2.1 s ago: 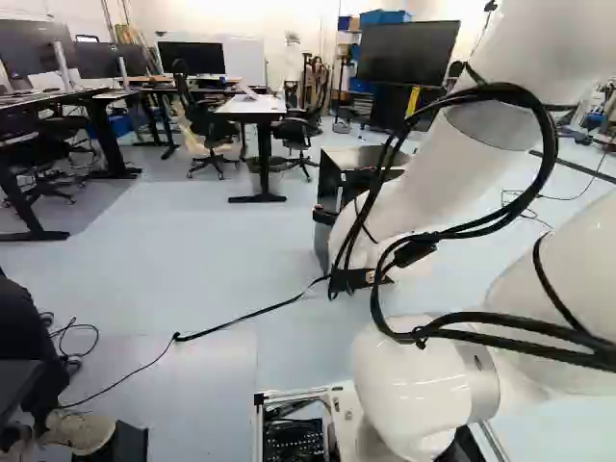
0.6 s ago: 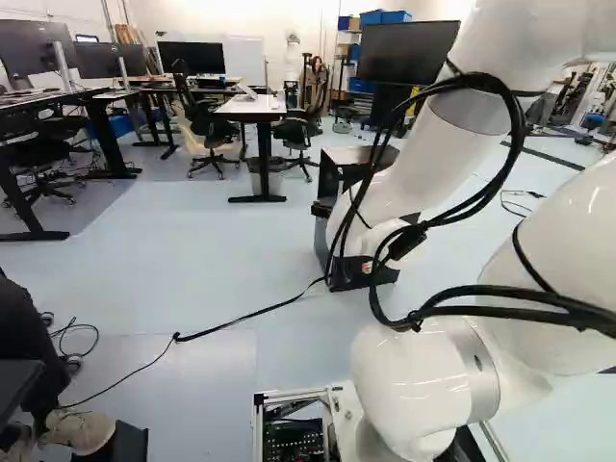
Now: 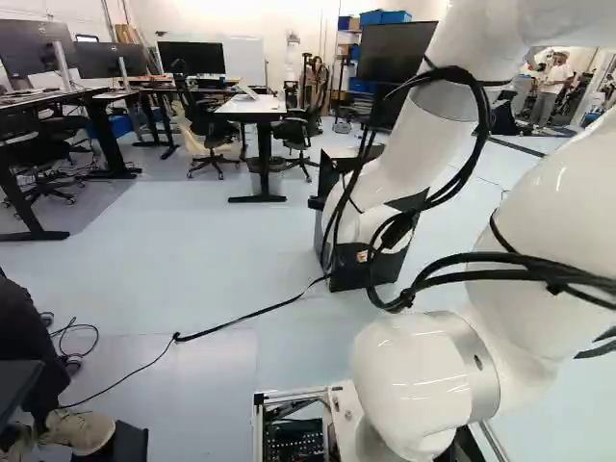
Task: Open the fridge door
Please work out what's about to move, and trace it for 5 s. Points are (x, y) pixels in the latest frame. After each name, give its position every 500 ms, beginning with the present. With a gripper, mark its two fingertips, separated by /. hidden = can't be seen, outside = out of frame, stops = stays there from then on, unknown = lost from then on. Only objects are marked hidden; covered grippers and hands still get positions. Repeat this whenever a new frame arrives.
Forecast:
robot gripper: (389, 220)/(358, 202) (382, 212)/(352, 193) (377, 203)/(347, 185) (372, 196)/(344, 177) (368, 191)/(342, 172) (366, 188)/(343, 166) (365, 187)/(346, 162) (364, 188)/(351, 160) (361, 193)/(353, 161) (357, 199)/(353, 165) (352, 206)/(351, 169)

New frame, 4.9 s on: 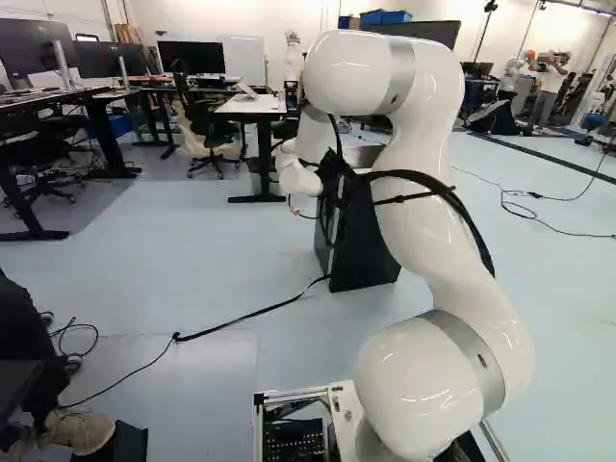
robot gripper: (352, 205)/(351, 168) (349, 208)/(350, 172) (350, 207)/(350, 172) (352, 207)/(351, 172) (355, 205)/(354, 172) (359, 203)/(356, 171) (364, 202)/(360, 171) (368, 200)/(362, 171) (370, 200)/(364, 171) (372, 200)/(366, 172) (374, 205)/(368, 176)

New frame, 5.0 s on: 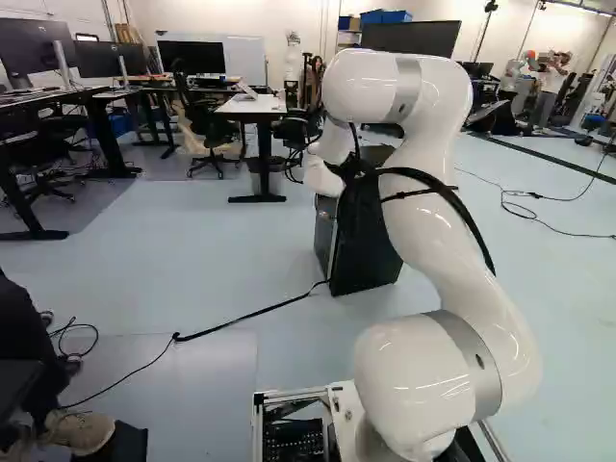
black mini fridge door: (376, 230) (381, 237) (388, 244) (393, 247) (398, 250) (407, 253) (413, 254) (416, 255) (419, 255) (423, 256) (427, 256)
black strap with cord: (253, 314) (255, 314) (258, 314) (260, 315) (263, 315) (271, 329) (276, 337) (279, 338) (281, 340) (285, 342) (288, 344)
robot gripper: (374, 205)/(368, 176) (382, 223)/(372, 192) (388, 247)/(377, 209) (392, 252)/(382, 213) (406, 252)/(389, 219) (423, 257)/(404, 224) (427, 257)/(409, 222) (423, 251)/(406, 218) (422, 243)/(407, 211) (428, 231)/(413, 201) (433, 218)/(419, 191)

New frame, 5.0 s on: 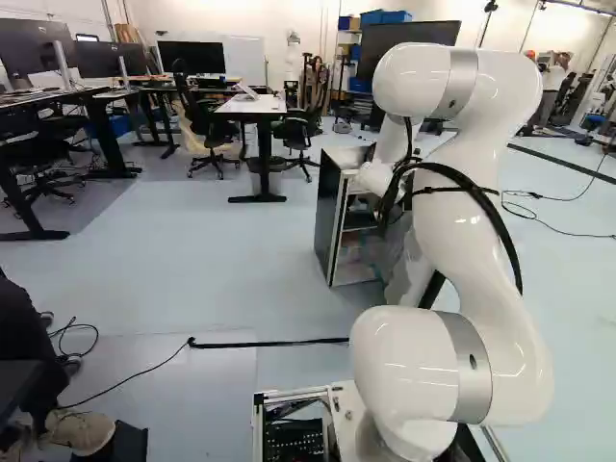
black mini fridge door: (427, 256) (433, 255) (438, 255) stops
black strap with cord: (288, 344) (294, 349) (299, 355) (304, 360) stops
robot gripper: (433, 218)/(419, 191) (442, 216)/(426, 189) (451, 214)/(433, 187) (457, 213)/(438, 187) (451, 220)/(432, 192) (445, 226)/(427, 196) (443, 229)/(424, 199) (443, 228)/(422, 199) (443, 225)/(422, 196) (443, 221)/(422, 193) (439, 221)/(415, 193)

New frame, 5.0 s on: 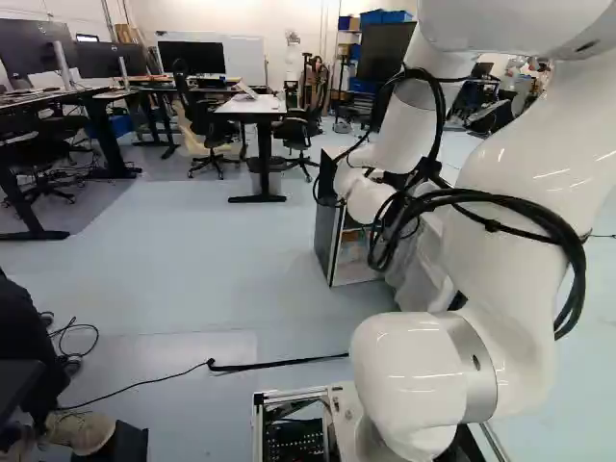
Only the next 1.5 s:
robot gripper: (439, 221)/(415, 193) (428, 224)/(401, 200) (415, 229)/(387, 206) (407, 233)/(377, 213)

